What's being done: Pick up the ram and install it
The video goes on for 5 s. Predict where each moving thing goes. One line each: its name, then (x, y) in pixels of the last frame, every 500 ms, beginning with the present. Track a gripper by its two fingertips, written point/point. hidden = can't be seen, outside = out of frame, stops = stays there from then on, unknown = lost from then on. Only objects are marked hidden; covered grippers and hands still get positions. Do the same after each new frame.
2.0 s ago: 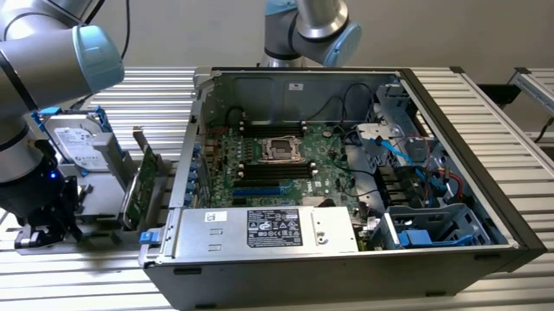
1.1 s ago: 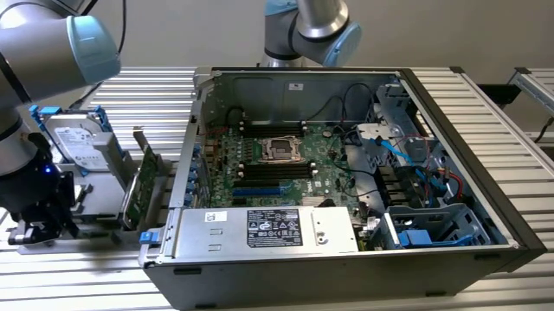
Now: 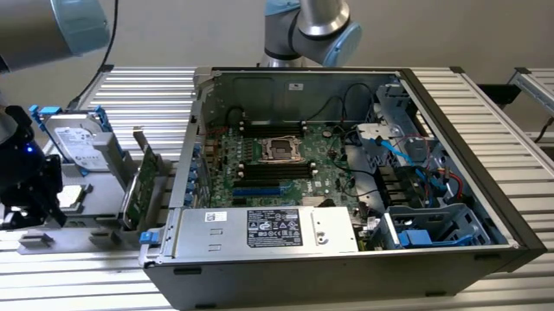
green RAM stick: (51, 222) (43, 214) (38, 207) (39, 199) (43, 192) (53, 186) (62, 180) (71, 175) (79, 170) (83, 166) (86, 163)
gripper: (58, 225)/(57, 227) (51, 217)/(49, 219) (46, 209)/(45, 211) (48, 200)/(47, 203) (54, 193)/(53, 195) (68, 189)/(67, 191) (81, 185)/(80, 187) (85, 177)/(84, 179) (89, 170)/(88, 172) (93, 166)/(92, 168) (96, 163)/(95, 165)

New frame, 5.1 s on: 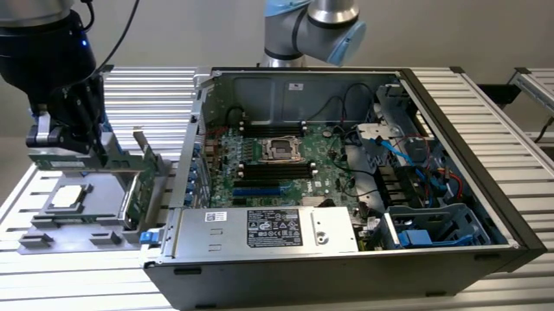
green RAM stick: (87, 162) (93, 160) (100, 157) (107, 153) (114, 148) (122, 142) (131, 136) (142, 130) (152, 125) (163, 121) (173, 117)
gripper: (97, 162)/(96, 164) (101, 160)/(100, 162) (108, 157)/(107, 159) (116, 152)/(115, 154) (124, 148)/(123, 150) (131, 142)/(130, 144) (140, 135)/(139, 137) (150, 130)/(149, 132) (160, 125)/(160, 127) (170, 121)/(170, 123) (181, 117)/(180, 118)

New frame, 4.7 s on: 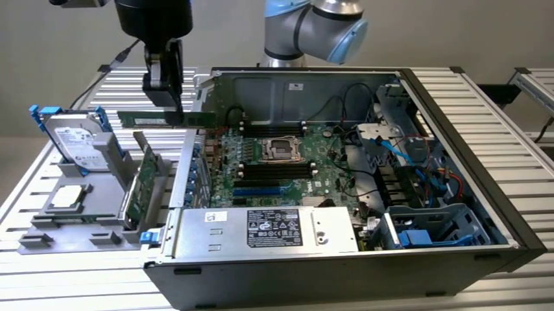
green RAM stick: (167, 119) (178, 116) (188, 111) (199, 107) (212, 103) (226, 101) (239, 100) (253, 98) (263, 97) (272, 96) (274, 99)
gripper: (175, 119)/(174, 121) (185, 115)/(184, 117) (195, 111)/(195, 113) (206, 106)/(206, 108) (219, 102)/(219, 103) (232, 100)/(232, 101) (245, 99)/(245, 100) (258, 97)/(258, 98) (271, 96)/(271, 97) (277, 95)/(277, 96) (280, 97)/(280, 98)

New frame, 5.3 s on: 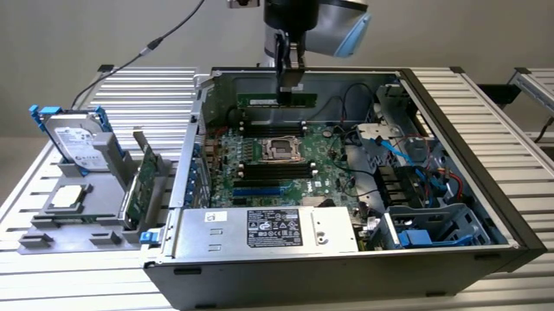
green RAM stick: (276, 100) (278, 105) (280, 113) (281, 118) (281, 122) (281, 126) (281, 130) (281, 134) (281, 136) (281, 139) (281, 141)
gripper: (282, 99)/(282, 100) (284, 103)/(284, 104) (287, 113)/(287, 114) (287, 117)/(287, 118) (287, 121)/(287, 122) (287, 125)/(287, 126) (287, 130)/(287, 131) (287, 134)/(287, 135) (286, 136)/(287, 137) (286, 139)/(287, 140) (286, 141)/(286, 142)

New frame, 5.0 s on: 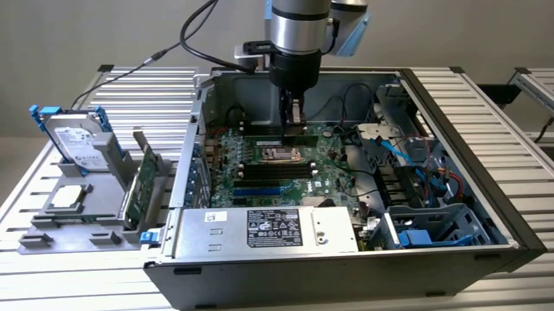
green RAM stick: (281, 141) (281, 144) (280, 146) (280, 146) (280, 147) (280, 147) (280, 149) (279, 152) (278, 155) (278, 159) (278, 160)
gripper: (286, 141)/(286, 142) (286, 144)/(286, 145) (285, 146)/(286, 147) (285, 146)/(286, 147) (285, 146)/(286, 148) (285, 146)/(286, 148) (285, 148)/(285, 149) (284, 151)/(284, 152) (283, 154)/(284, 156) (283, 158)/(283, 159) (283, 159)/(283, 160)

